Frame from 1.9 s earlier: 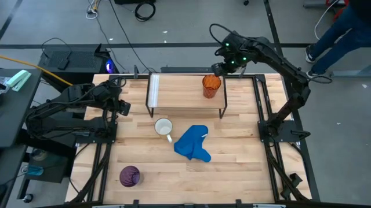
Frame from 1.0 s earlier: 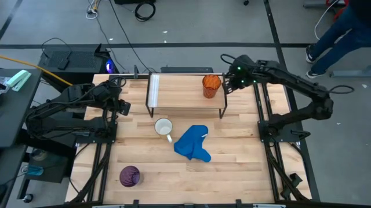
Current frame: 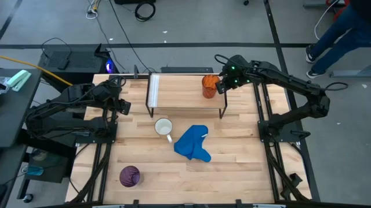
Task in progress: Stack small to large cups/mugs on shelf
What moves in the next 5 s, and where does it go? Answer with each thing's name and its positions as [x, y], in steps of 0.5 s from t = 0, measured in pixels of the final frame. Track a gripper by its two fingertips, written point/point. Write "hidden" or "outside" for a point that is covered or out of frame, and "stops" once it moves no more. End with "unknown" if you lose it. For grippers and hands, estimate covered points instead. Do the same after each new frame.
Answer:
robot's left gripper: [128, 106]/[130, 106] [128, 106]/[130, 106] [129, 106]/[130, 106] [129, 105]/[130, 106] [131, 104]/[132, 104] [138, 102]/[139, 103] [153, 119]/[153, 120] [159, 121]/[161, 123] [155, 120]/[157, 121] [155, 121]/[157, 122] [158, 122]/[160, 123]
robot's right gripper: [219, 86]/[219, 86] [227, 88]/[227, 88] [244, 91]/[244, 91] [245, 93]/[245, 92] [238, 118]/[237, 118] [240, 123]/[239, 123] [236, 126]/[236, 125] [236, 126]/[236, 126] [235, 128]/[235, 128] stops

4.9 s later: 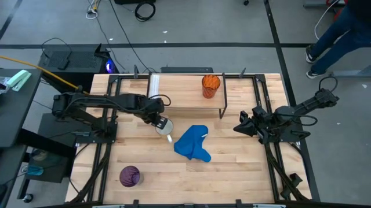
yellow mug with white handle: [165, 128] [166, 128] [166, 128] [167, 128] [181, 127] [176, 88] [179, 87] [183, 85] stops
robot's left gripper: [158, 122]/[160, 123] [160, 122]/[162, 123] [161, 122]/[162, 122] [162, 123]/[162, 123] [173, 115]/[173, 115] [164, 79]/[164, 79] [174, 75]/[174, 75] [176, 77]/[176, 77] [181, 77]/[181, 77] stops

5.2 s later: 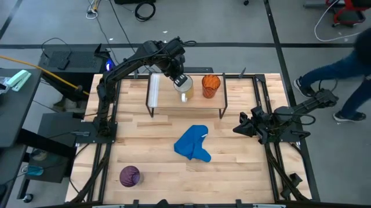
robot's left gripper: [179, 78]/[180, 79] [179, 77]/[180, 79] [181, 75]/[183, 77] [175, 69]/[178, 71] [151, 69]/[153, 71] [134, 108]/[136, 110] [119, 139]/[121, 140] [115, 163]/[117, 164] [120, 171]/[122, 171] stops

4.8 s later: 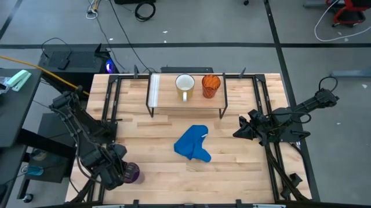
purple translucent cup: [132, 173] [133, 173] [138, 169] [147, 148] [153, 101] [153, 70] [154, 66] [156, 63] [156, 66] [154, 74] [153, 81]
robot's left gripper: [123, 169]/[124, 170] [123, 170]/[124, 170] [126, 170]/[126, 170] [136, 146]/[136, 146] [143, 94]/[143, 94] [139, 59]/[139, 59] [152, 63]/[152, 63] [147, 58]/[147, 58] [145, 56]/[145, 56] [142, 68]/[142, 68] [146, 76]/[146, 76]

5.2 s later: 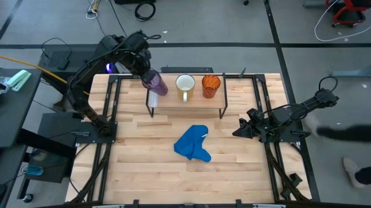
robot's left gripper: [147, 77]/[147, 77] [149, 78]/[149, 78] [151, 78]/[151, 78] [151, 78]/[152, 78] [151, 77]/[152, 78] [152, 76]/[154, 77] [152, 75]/[154, 78] [152, 75]/[155, 77] [151, 73]/[154, 75] [143, 59]/[146, 61] [117, 60]/[119, 62]

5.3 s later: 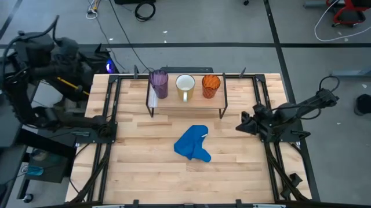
robot's left gripper: [105, 62]/[107, 64] [124, 43]/[125, 47] [117, 14]/[120, 18] outside outside [69, 30]/[74, 32] [48, 57]/[53, 58] [52, 68]/[56, 69] [64, 70]/[68, 70] [85, 68]/[88, 69] [102, 72]/[105, 73]
robot's right gripper: [236, 130]/[236, 130] [250, 103]/[250, 103] [269, 41]/[269, 41] [307, 12]/[307, 12] [299, 28]/[300, 27] [316, 55]/[317, 55] [320, 71]/[320, 70] [310, 72]/[311, 72] [293, 70]/[293, 70] [270, 70]/[270, 70] [257, 74]/[257, 74]

